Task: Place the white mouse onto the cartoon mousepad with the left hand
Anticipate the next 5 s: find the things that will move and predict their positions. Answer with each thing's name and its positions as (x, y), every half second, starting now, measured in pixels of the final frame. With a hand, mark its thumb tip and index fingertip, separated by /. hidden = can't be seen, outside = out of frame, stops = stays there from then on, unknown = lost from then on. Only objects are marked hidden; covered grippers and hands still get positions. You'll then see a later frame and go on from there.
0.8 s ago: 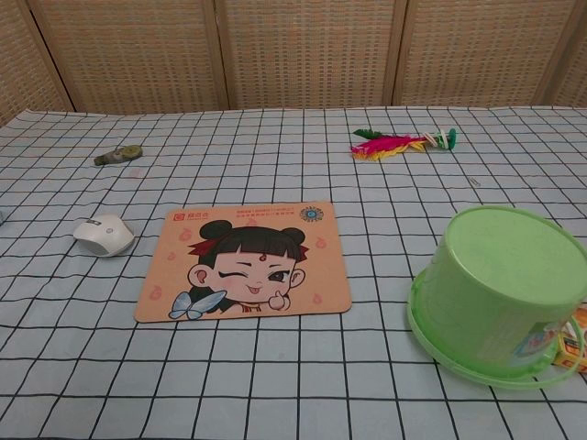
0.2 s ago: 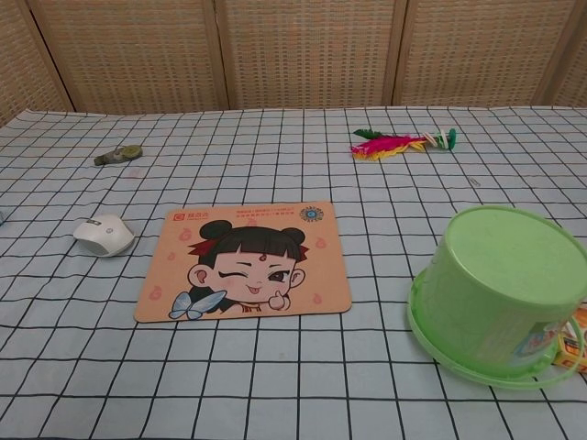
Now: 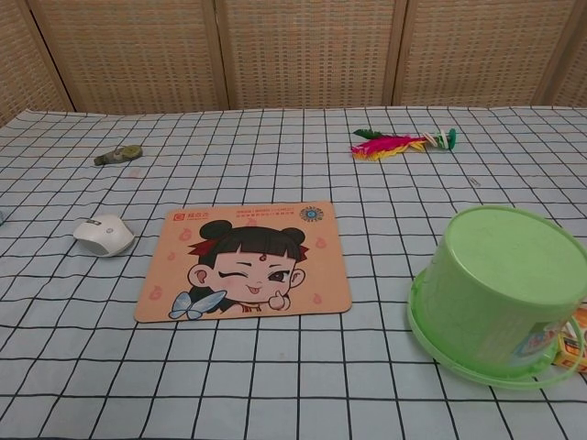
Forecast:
white computer mouse: (104, 236) (104, 236) (104, 236) (104, 236) (115, 217) (161, 199) (217, 219) (243, 242) (240, 255) (240, 255) (247, 255)
left robot hand: outside (0, 209)/(46, 155) (49, 233)/(97, 182) (84, 251)/(130, 206) (103, 236)/(140, 203) (143, 216)/(184, 194) (196, 231)/(242, 214) (219, 249)/(268, 236) (214, 260)/(267, 247) (208, 258)/(274, 235) (182, 240)/(254, 203)

